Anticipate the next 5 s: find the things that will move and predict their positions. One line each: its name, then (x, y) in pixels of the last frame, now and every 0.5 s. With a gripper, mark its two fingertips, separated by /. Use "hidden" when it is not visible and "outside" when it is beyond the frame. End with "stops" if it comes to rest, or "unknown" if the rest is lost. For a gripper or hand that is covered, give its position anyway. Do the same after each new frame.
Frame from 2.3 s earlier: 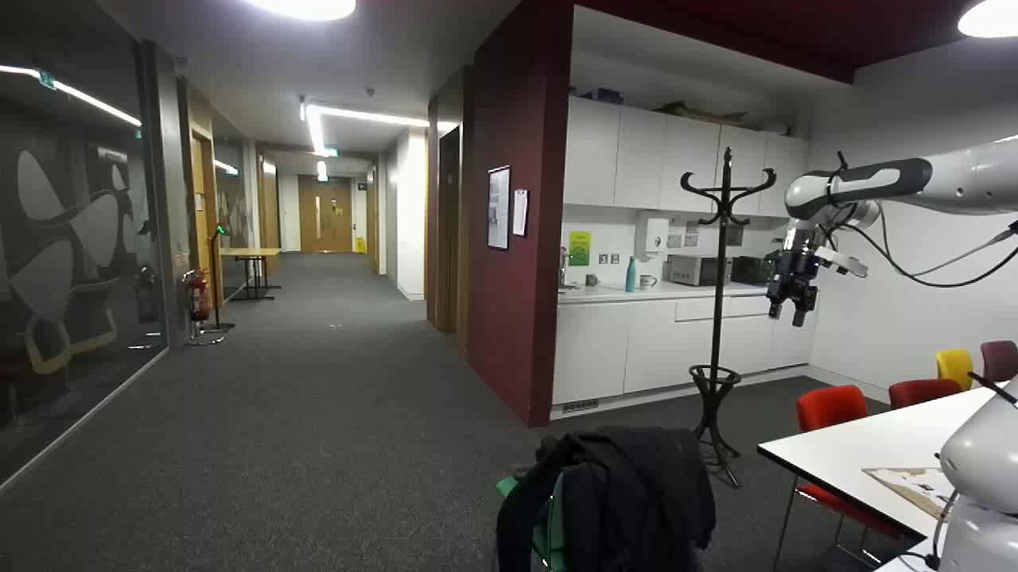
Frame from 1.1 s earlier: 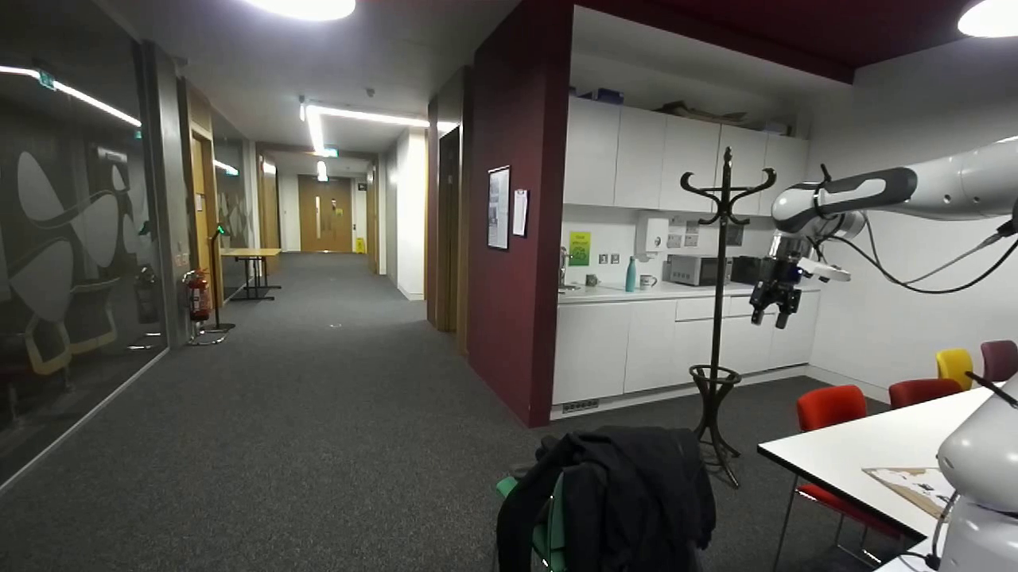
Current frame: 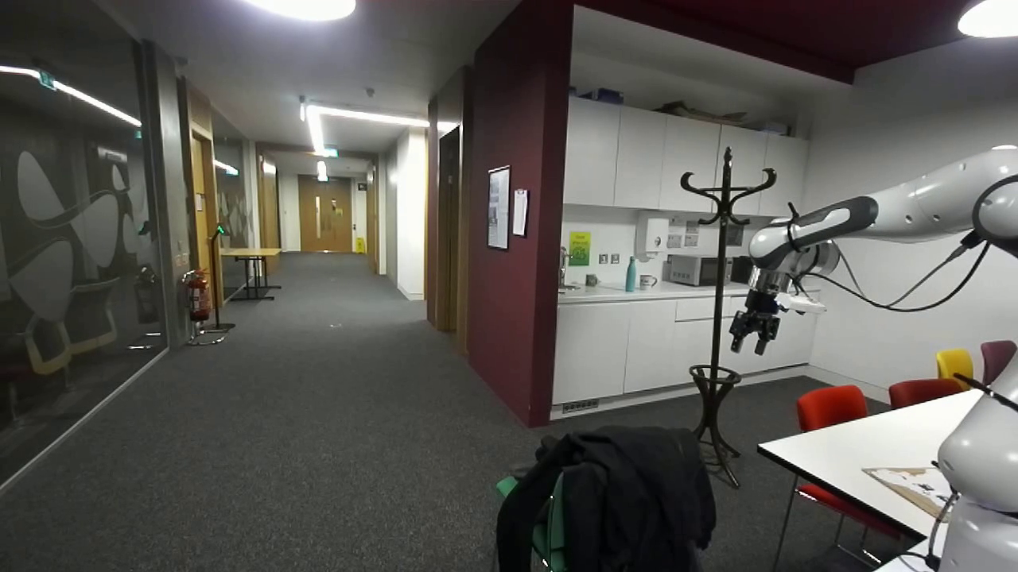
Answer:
gripper: (758, 353)/(736, 352) (754, 361)/(732, 360) (738, 384)/(720, 386) (722, 404)/(706, 407) (720, 395)/(704, 402) (704, 391)/(690, 401) (686, 403)/(673, 411) (684, 395)/(670, 406) (674, 392)/(663, 407) (668, 414)/(657, 424) (661, 431)/(650, 439)

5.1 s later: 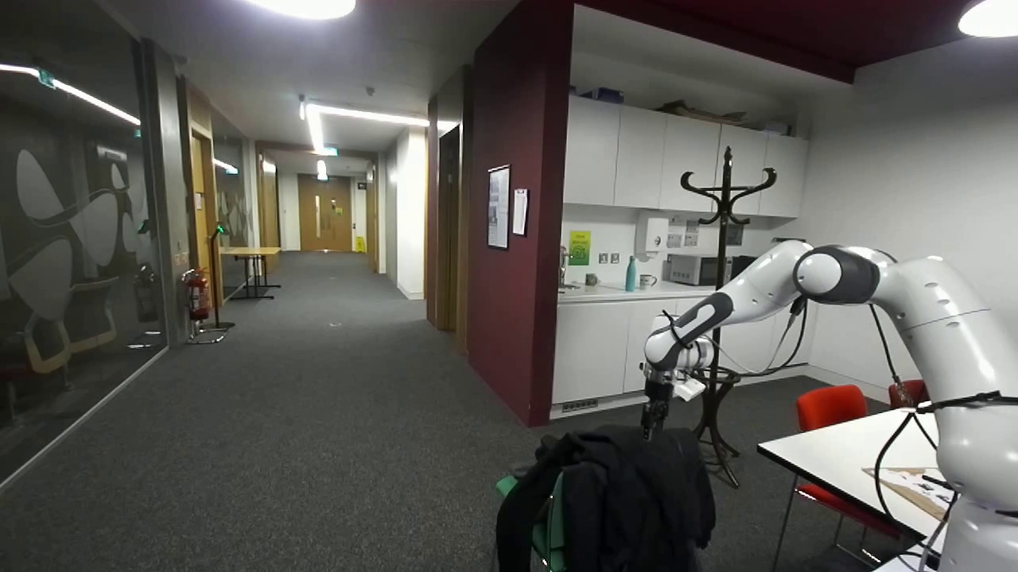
black jacket: (620, 491) (620, 491) (621, 490) (625, 485) (636, 471) (651, 454) (667, 442) (676, 444) (678, 444) (686, 438) (695, 425)
gripper: (659, 431)/(648, 440) (652, 435)/(645, 442) (647, 436)/(646, 437) (649, 428)/(649, 428) (656, 380)/(656, 380) (678, 340)/(678, 340) (718, 332)/(717, 332) (731, 337)/(731, 338) (731, 340)/(731, 340) (752, 333)/(751, 333) (772, 320)/(772, 320)

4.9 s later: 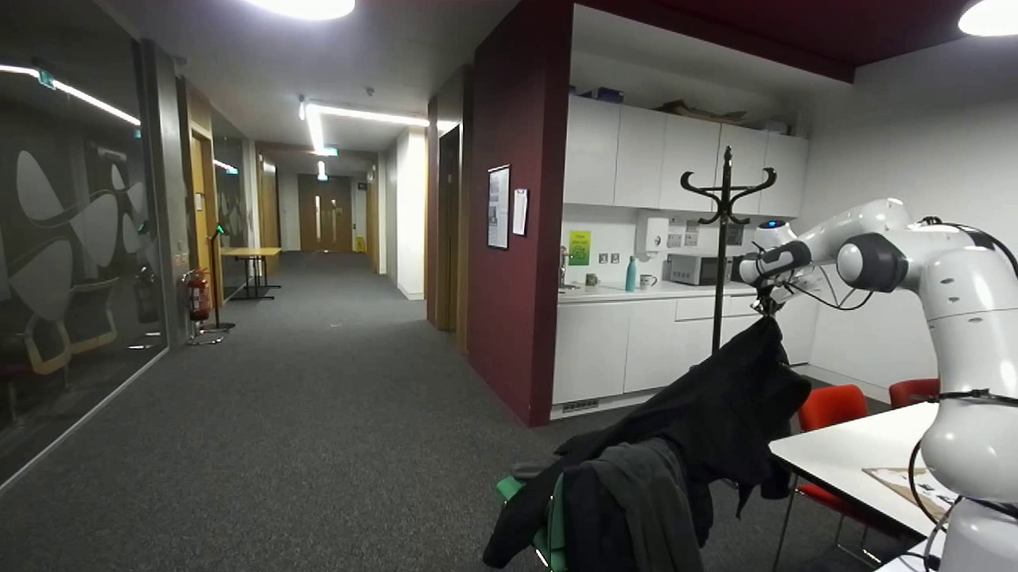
black jacket: (695, 426) (697, 424) (693, 426) (690, 428) (693, 452) (705, 508) (719, 560) stops
gripper: (771, 321)/(770, 321) (771, 320)/(771, 321) (766, 322)/(766, 322) (764, 325)/(763, 325) (770, 328)/(769, 328) (779, 321)/(763, 325) (773, 315)/(747, 322) (725, 305)/(701, 311) (687, 305)/(665, 308) (682, 320)/(662, 321) (682, 325)/(663, 326)

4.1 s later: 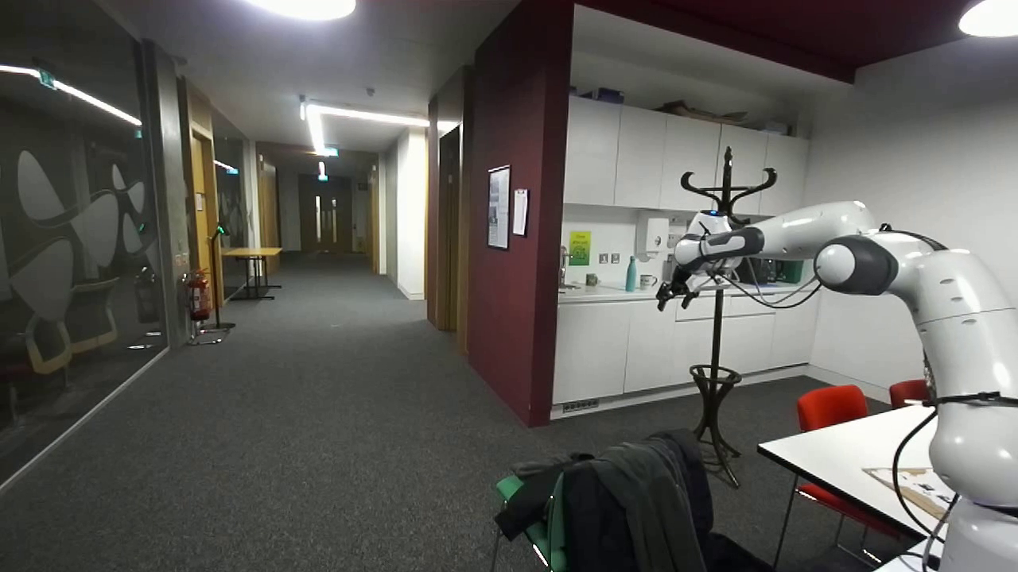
gripper: (684, 306)/(662, 309) (683, 320)/(663, 321) (681, 328)/(661, 329) (650, 366)/(633, 368) (650, 378)/(635, 386) (657, 383)/(641, 392) (656, 389)/(640, 399) (642, 407)/(628, 424) (650, 424)/(629, 441) (660, 422)/(638, 439) (658, 425)/(636, 440)

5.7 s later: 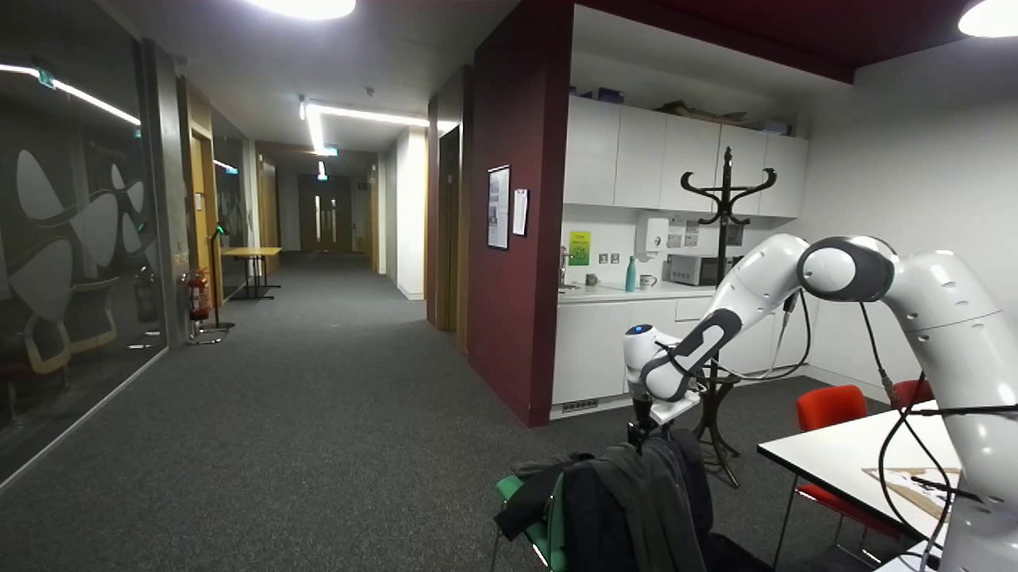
grey sweater: (630, 497) (630, 497) (630, 497) (630, 497) (631, 497) (631, 495) (628, 471) (632, 442) (648, 420) (668, 415) (679, 414)
gripper: (665, 440)/(642, 454) (654, 439)/(633, 452) (653, 446)/(632, 457) (650, 452)/(637, 459) (644, 454)/(641, 456) (642, 450)/(639, 452) (633, 407)/(631, 409) (644, 372)/(642, 374) (677, 348)/(674, 350) (713, 349)/(709, 350) (712, 351)/(708, 352)

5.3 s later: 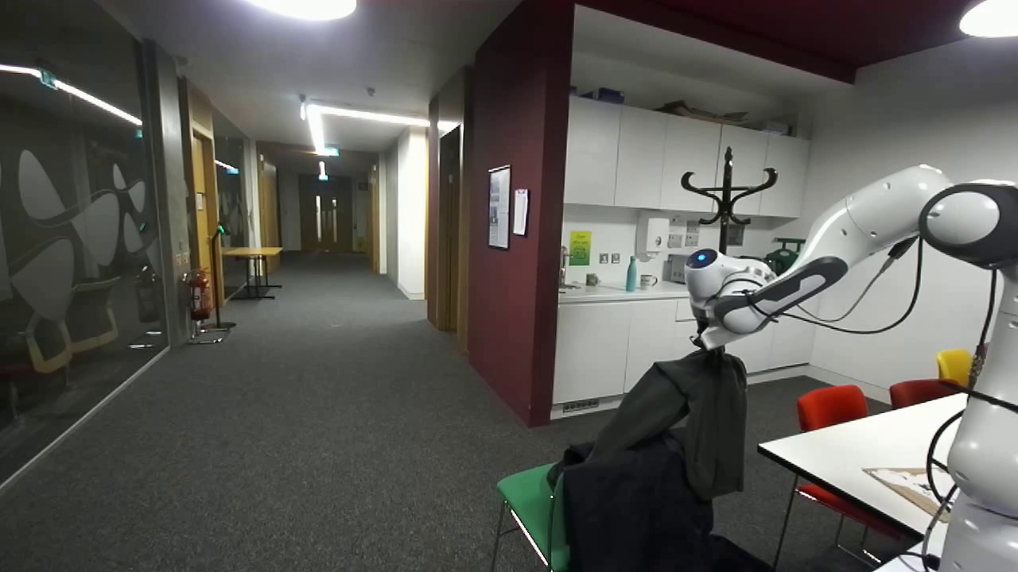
grey sweater: (681, 415) (717, 416) (748, 423) (769, 441) (759, 451) (745, 496) (731, 540) (724, 564) stops
gripper: (719, 352)/(715, 353) (764, 346)/(760, 347) (795, 348)/(790, 348) (794, 356)/(790, 356) (772, 357)/(767, 356) (755, 338)/(751, 338) (755, 337)/(737, 336) (733, 337)/(702, 335) (701, 346)/(669, 343) (703, 359)/(672, 361) (692, 373)/(662, 375)

